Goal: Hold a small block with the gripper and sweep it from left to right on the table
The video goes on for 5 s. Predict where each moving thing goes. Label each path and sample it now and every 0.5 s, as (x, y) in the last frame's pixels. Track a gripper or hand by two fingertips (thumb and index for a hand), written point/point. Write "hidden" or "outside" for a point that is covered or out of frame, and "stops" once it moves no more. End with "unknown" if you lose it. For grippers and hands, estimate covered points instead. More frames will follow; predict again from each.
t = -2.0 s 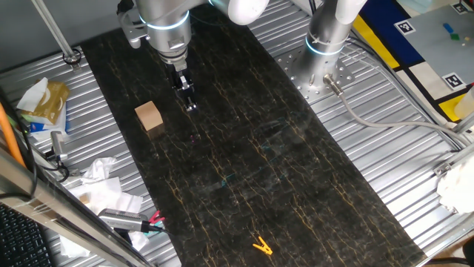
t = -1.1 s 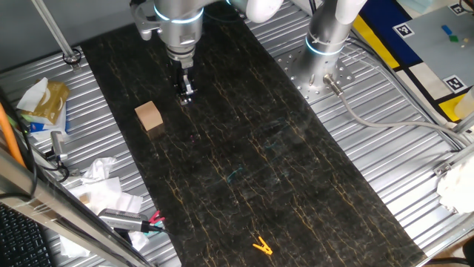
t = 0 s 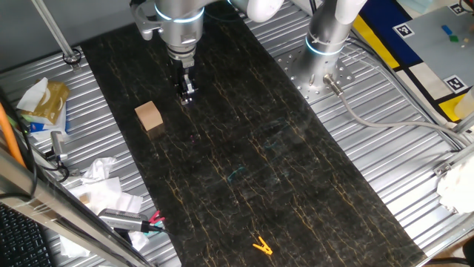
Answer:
gripper: (184, 102)/(181, 96) (185, 104)/(179, 94) (184, 104)/(179, 94) (182, 105)/(177, 95) (179, 107)/(174, 97) (178, 107)/(173, 97) (177, 106)/(172, 96) stops

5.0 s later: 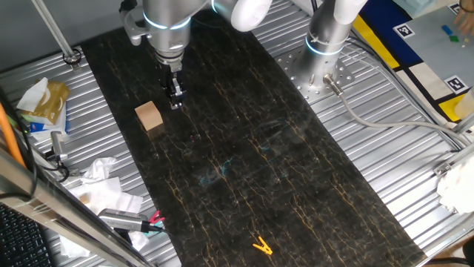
gripper: (173, 107)/(168, 97) (173, 106)/(168, 97) (173, 106)/(168, 97) (174, 107)/(169, 97) (176, 108)/(171, 99) (178, 108)/(174, 98) (181, 109)/(176, 99) (185, 109)/(181, 99) (189, 107)/(185, 98) (189, 108)/(185, 98) (184, 109)/(179, 100)

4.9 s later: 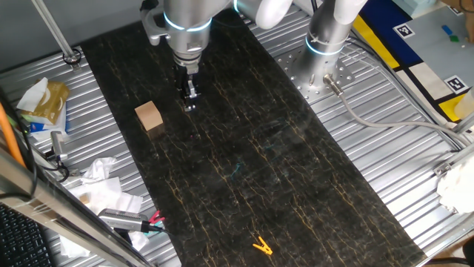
gripper: (187, 108)/(182, 98) (180, 108)/(175, 98) (174, 108)/(170, 98) (175, 109)/(170, 99) (184, 110)/(180, 101) stops

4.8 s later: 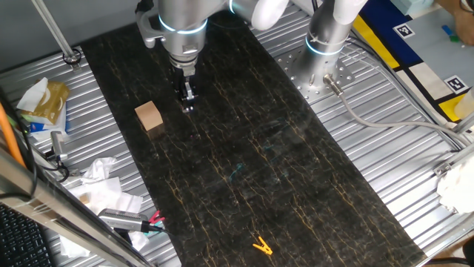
gripper: (185, 110)/(180, 100) (183, 109)/(181, 103) (183, 108)/(180, 103) (182, 109)/(180, 103) (182, 111)/(178, 101) (181, 109)/(176, 99) (176, 107)/(171, 97) (172, 106)/(168, 96) (168, 106)/(163, 97) (164, 107)/(160, 97) (161, 107)/(156, 98)

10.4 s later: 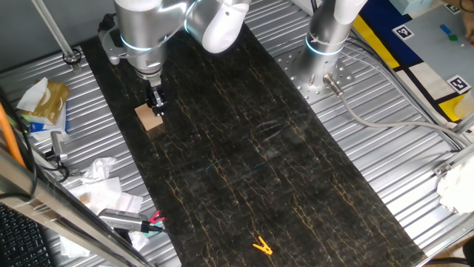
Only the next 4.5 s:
human hand: (471, 37)/(465, 39) (471, 37)/(465, 39) (459, 36)/(452, 39) (462, 39)/(455, 40) (460, 40)/(451, 38) outside outside outside outside outside

